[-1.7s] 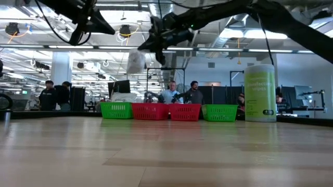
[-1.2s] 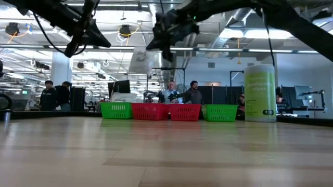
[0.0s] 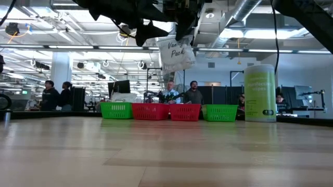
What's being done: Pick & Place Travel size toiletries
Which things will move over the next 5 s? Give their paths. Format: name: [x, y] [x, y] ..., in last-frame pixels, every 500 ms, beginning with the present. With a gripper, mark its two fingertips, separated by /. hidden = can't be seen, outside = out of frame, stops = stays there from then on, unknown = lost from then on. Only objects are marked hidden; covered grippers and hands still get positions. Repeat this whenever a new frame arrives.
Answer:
white Vanity Pack pouch: [176, 54] [178, 53] [177, 51] [171, 56] [166, 61] [160, 66] [134, 80] [121, 87] [117, 95] [120, 96] [121, 99]
robot's left gripper: [168, 34]/[169, 21] [164, 48]/[165, 39] [165, 46]/[166, 39] [166, 43]/[166, 42] [165, 44]/[165, 44] [153, 57]/[153, 57] [129, 71]/[129, 71] [117, 76]/[117, 76] [112, 90]/[112, 90] [115, 88]/[115, 88] [115, 92]/[116, 92]
robot's right gripper: [178, 40]/[178, 40] [180, 39]/[180, 39] [178, 37]/[178, 37] [177, 37]/[177, 37] [173, 33]/[173, 39] [175, 29]/[176, 39] stops

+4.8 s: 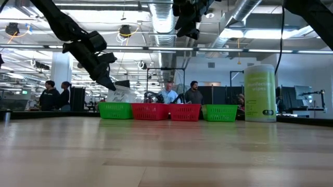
white Vanity Pack pouch: [120, 98] [121, 101] [124, 101] [126, 101] [130, 101] stops
green plastic basket: [116, 111] [116, 111] [118, 111] [121, 111] [125, 111] [129, 111] stops
red plastic basket: [150, 111] [150, 111] [152, 111] [153, 112] [157, 112] [161, 112] stops
red plastic basket: [185, 112] [185, 112] [186, 112] [186, 112] [190, 112] [194, 112] stops
robot's left gripper: [115, 90]/[116, 90] [115, 85]/[117, 85] [109, 87]/[109, 87] [103, 108]/[103, 108] [114, 111]/[114, 111] [114, 100]/[114, 100] [126, 72]/[126, 72] [135, 57]/[135, 57] [105, 21]/[105, 21] [110, 20]/[110, 20] outside
robot's right gripper: [176, 29]/[177, 36] [183, 40]/[185, 44] [205, 69]/[205, 69] [206, 88]/[206, 88] [209, 95]/[209, 95] [208, 93]/[208, 93] [191, 62]/[191, 62] [172, 32]/[172, 32] outside outside outside

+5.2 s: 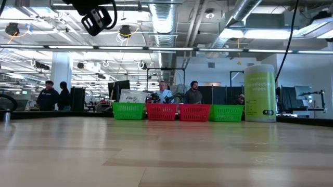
robot's left gripper: [111, 0]/[111, 0] outside outside outside outside outside outside outside outside [146, 0]/outside [148, 13]/[148, 13]
robot's right gripper: outside outside outside outside outside outside outside outside [256, 8]/[256, 8] [264, 38]/[264, 38] [267, 35]/[267, 35]

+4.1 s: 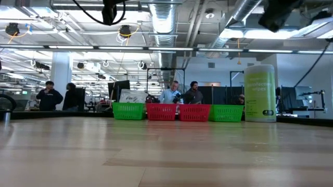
robot's left gripper: outside [147, 2]/[147, 2] [148, 14]/[148, 14] [148, 17]/[148, 17] [148, 17]/[148, 17] [148, 17]/[148, 17] [132, 34]/[132, 34] [105, 19]/[105, 19] outside outside outside
robot's right gripper: [261, 17]/[261, 17] [266, 41]/[266, 41] [268, 35]/[268, 35] [261, 55]/[261, 55] [254, 54]/[254, 54] stops

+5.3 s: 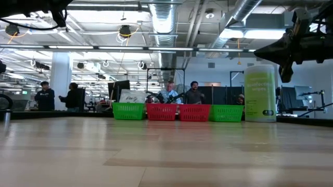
robot's left gripper: outside [86, 1]/[86, 1] [92, 39]/[92, 39] [91, 36]/[91, 36] [91, 35]/[91, 35] [91, 35]/[91, 35] [91, 34]/[91, 34] stops

